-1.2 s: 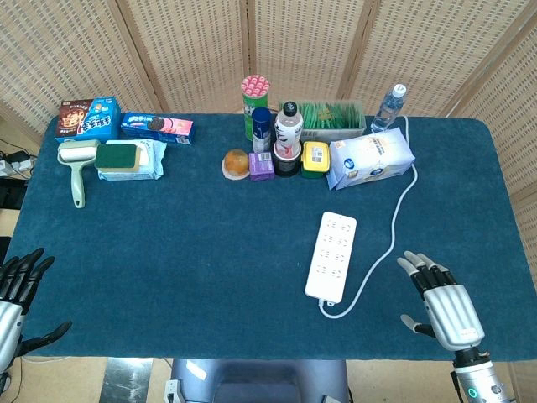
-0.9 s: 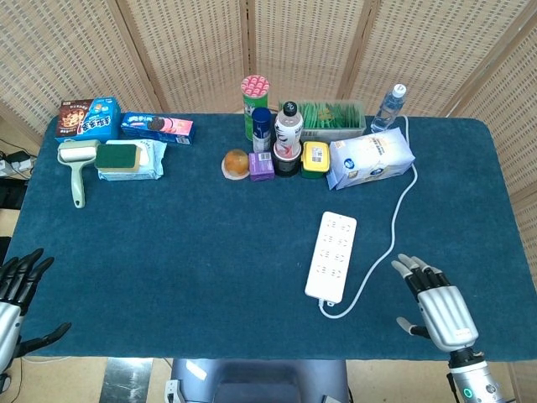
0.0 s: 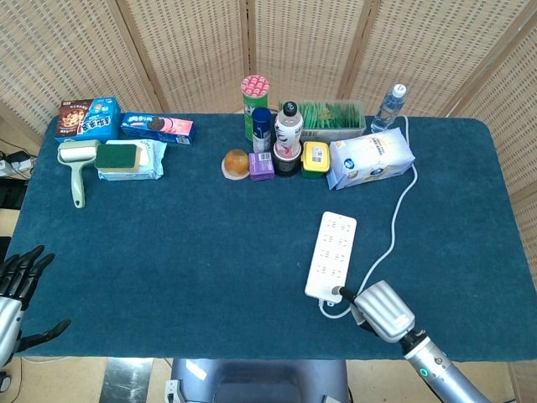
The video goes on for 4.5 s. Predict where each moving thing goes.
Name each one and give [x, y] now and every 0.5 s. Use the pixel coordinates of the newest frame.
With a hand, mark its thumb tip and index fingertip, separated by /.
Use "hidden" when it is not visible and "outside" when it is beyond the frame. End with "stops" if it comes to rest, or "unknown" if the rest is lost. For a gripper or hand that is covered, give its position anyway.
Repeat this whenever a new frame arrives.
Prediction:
right robot hand: [352, 308]/[335, 290] [345, 304]/[327, 285] [339, 301]/[321, 281] [336, 299]/[319, 280] [339, 300]/[322, 281] [341, 301]/[324, 281] [341, 301]/[324, 282] [343, 293]/[326, 274] [364, 283]/[346, 260] [391, 293]/[380, 252]

